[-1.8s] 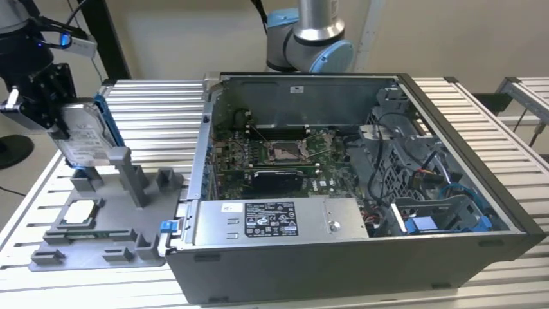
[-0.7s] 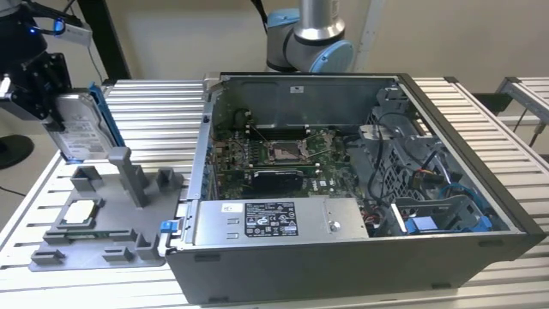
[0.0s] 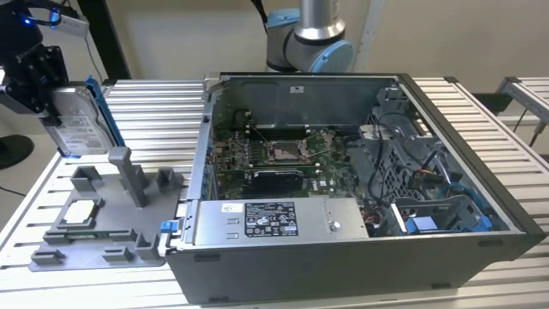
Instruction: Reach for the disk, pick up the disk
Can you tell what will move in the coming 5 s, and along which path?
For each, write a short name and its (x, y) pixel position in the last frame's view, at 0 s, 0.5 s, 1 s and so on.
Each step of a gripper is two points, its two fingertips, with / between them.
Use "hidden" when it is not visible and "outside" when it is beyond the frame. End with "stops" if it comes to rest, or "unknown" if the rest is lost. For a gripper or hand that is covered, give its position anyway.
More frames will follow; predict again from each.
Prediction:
hard disk in blue caddy: (80, 120) (78, 116) (76, 112) (74, 108) (72, 103) (69, 99) (67, 95) (64, 90) (61, 83) (59, 80) (56, 74)
gripper: (62, 119)/(62, 119) (60, 115)/(60, 115) (57, 111)/(57, 111) (55, 107)/(55, 107) (52, 102)/(52, 102) (49, 98)/(49, 98) (47, 93)/(47, 93) (44, 88)/(44, 88) (41, 83)/(41, 83) (38, 78)/(38, 78) (34, 72)/(34, 72)

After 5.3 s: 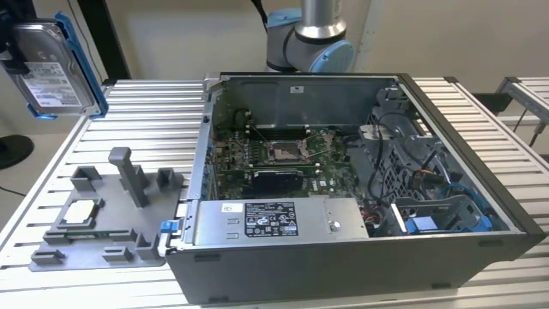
hard disk in blue caddy: (54, 70) (52, 65) (49, 61) (49, 59) (47, 56) (44, 49) (41, 44) (42, 44) (44, 44) (51, 44) (59, 44)
gripper: (32, 68)/(32, 68) (30, 65)/(30, 65) (27, 59)/(27, 59) (27, 59)/(27, 59) (25, 56)/(25, 56) (19, 47)/(19, 47) (18, 44)/(18, 44) (18, 43)/(18, 43) (20, 43)/(20, 43) (29, 43)/(29, 43) (38, 43)/(38, 43)

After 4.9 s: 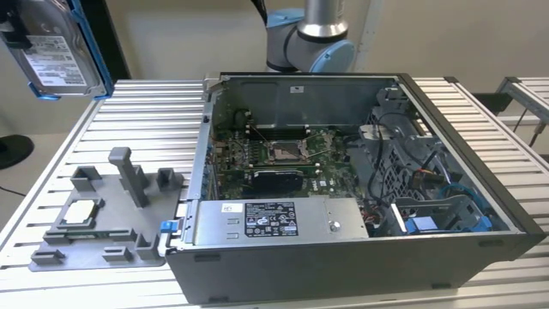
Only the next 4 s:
hard disk in blue caddy: (57, 44) (67, 44) (78, 44) (89, 44) (100, 44) (111, 44) (124, 44) (135, 44) (144, 44)
gripper: (36, 43)/(36, 43) (47, 43)/(47, 43) (58, 43)/(58, 43) (70, 43)/(70, 43) (83, 43)/(83, 43) (96, 43)/(96, 43) (109, 43)/(109, 43) (122, 43)/(122, 43) (134, 43)/(134, 43)

